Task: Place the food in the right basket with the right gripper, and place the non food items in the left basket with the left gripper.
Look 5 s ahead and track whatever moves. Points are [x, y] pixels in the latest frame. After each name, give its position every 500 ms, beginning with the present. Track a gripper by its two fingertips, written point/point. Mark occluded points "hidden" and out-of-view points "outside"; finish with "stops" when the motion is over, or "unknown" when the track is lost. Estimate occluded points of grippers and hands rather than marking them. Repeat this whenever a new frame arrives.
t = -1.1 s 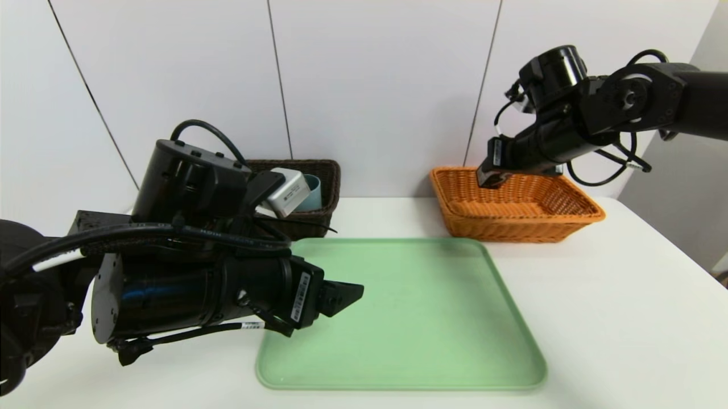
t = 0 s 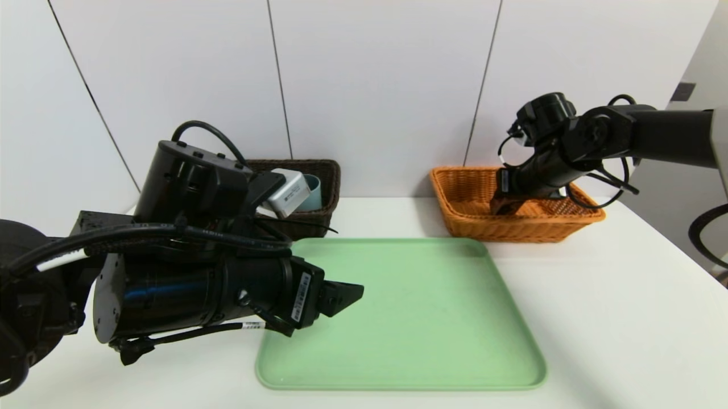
robot's left gripper: [302, 263]/[360, 288] [303, 256]/[360, 281] [271, 223]/[331, 239] [179, 195]/[248, 198] [84, 211]/[166, 206] outside/[78, 269] outside/[31, 324] outside/[3, 369] outside outside outside
robot's right gripper: [502, 197]/[524, 198] [495, 193]/[533, 195] [523, 165]/[574, 169] [590, 160]/[661, 166] [701, 234]/outside outside outside outside stops

